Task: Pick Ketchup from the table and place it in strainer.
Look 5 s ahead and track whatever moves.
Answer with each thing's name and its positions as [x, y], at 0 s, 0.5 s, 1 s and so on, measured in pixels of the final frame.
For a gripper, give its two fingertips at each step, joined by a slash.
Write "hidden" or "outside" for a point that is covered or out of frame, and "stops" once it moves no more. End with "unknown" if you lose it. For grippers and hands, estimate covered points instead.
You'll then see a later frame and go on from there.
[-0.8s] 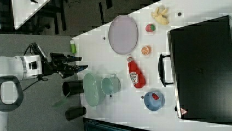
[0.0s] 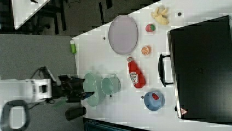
red ketchup bottle: [136, 73] [136, 73] [136, 73] [136, 73] [136, 73] [135, 70] [126, 71] [103, 70] [85, 72] [80, 82] [76, 92]
black two-finger gripper: [85, 80]/[94, 93] [102, 81]/[109, 87] [119, 82]/[123, 82] [128, 79]/[132, 79] [136, 76]/[140, 76] [137, 75]/[140, 74] [128, 75]/[131, 75] [105, 74]/[108, 74] [86, 77]/[90, 77] [82, 88]/[84, 87] [77, 96]/[80, 96]

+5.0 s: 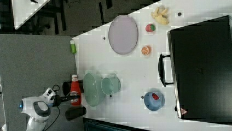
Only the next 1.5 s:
red ketchup bottle: [75, 92] [83, 91] [90, 91] [95, 91]
black two-finger gripper: [77, 97]/[80, 97] [72, 87]/[78, 87] [68, 76]/[76, 78] [65, 71]/[75, 73]

